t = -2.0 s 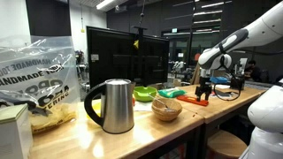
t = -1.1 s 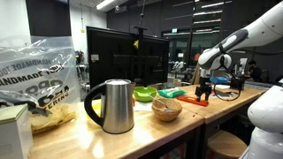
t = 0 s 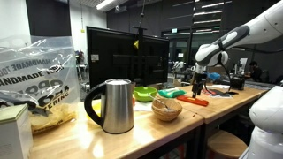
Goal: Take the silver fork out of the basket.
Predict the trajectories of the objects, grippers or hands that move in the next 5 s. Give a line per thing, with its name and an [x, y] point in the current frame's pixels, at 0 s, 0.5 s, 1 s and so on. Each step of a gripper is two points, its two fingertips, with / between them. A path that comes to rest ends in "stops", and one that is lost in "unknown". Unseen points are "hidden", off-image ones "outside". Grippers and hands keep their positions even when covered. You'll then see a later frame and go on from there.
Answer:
gripper: [198, 95]/[194, 98] [187, 89]/[184, 91] [172, 89]/[167, 91] [170, 92]/[165, 94] [167, 93]/[162, 96] [167, 93]/[161, 96] [167, 94]/[161, 96] [167, 94]/[161, 96] [164, 96]/[158, 100] [162, 100]/[156, 105] [167, 98]/[161, 103]

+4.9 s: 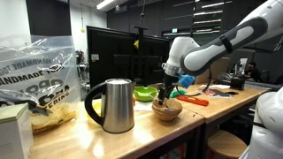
silver fork: [161, 103] [161, 103] [161, 103] [161, 103] [161, 103] [161, 103] [161, 103] [161, 103] [162, 100] [170, 93] [178, 85]
gripper: [167, 98]/[160, 104] [169, 96]/[163, 100] [166, 97]/[160, 100] [163, 98]/[158, 102] [164, 99]/[158, 103] [164, 100]/[159, 103] [162, 103]/[160, 104] [161, 103]/[161, 104] [161, 101]/[161, 101] [168, 91]/[168, 91] [178, 86]/[178, 86]

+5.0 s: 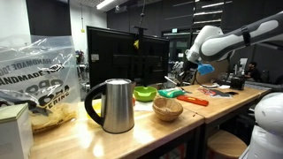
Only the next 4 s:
silver fork: [178, 85] [182, 88] [182, 92] [181, 97] [180, 100] [180, 102] [178, 106] stops
gripper: [178, 86]/[178, 86] [182, 88]/[182, 88] [182, 92]/[181, 92] [181, 98]/[181, 98] [180, 100]/[180, 100] [179, 102]/[179, 102] [180, 102]/[177, 102] [181, 99]/[174, 100] [179, 92]/[171, 95]

